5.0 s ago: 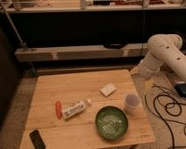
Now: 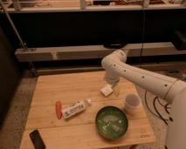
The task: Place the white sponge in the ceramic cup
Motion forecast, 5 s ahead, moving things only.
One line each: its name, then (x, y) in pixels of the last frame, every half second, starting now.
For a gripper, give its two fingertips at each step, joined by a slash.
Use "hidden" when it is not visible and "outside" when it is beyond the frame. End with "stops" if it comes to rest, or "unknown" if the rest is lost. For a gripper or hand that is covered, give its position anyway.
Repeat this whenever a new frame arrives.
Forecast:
robot's right gripper: (115, 94)/(104, 81) (121, 91)/(111, 76) (121, 90)/(110, 75) (117, 92)/(105, 78) (114, 93)/(102, 80) (116, 91)/(104, 79) (120, 90)/(108, 78) (120, 91)/(108, 79) (117, 92)/(105, 80) (114, 93)/(102, 81) (113, 94)/(100, 83)

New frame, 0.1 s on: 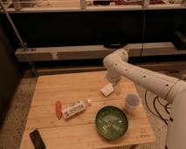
robot's right gripper: (117, 93)/(106, 79) (121, 91)/(111, 76) (121, 89)/(110, 75) (116, 92)/(105, 78) (114, 93)/(102, 80) (117, 91)/(104, 79) (121, 90)/(109, 78) (119, 92)/(106, 79) (118, 93)/(106, 80) (114, 94)/(102, 82) (112, 95)/(99, 83)

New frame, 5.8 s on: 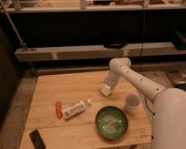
white sponge: (108, 90) (109, 89) (110, 88) (112, 87) (113, 86) (114, 85) (115, 85) (116, 84) (117, 83) (119, 84) (121, 86)
robot's right gripper: (111, 95)/(98, 84) (114, 95)/(101, 85) (114, 95)/(101, 85) (114, 95)/(101, 85) (111, 94)/(102, 87) (107, 91)/(105, 89) (106, 86)/(105, 85) (108, 83)/(107, 82) (116, 84)/(114, 83) (122, 87)/(120, 86) (125, 90)/(123, 88)

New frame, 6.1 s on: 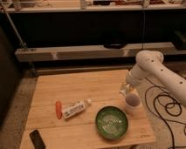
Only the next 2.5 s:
white sponge: (125, 90) (128, 92) (129, 93) (130, 94) (131, 94) (132, 94)
robot's right gripper: (124, 91)/(122, 90) (125, 92)/(124, 91) (128, 94)/(127, 93) (128, 94)/(127, 93) (130, 94)/(129, 93) (132, 96)/(131, 95)

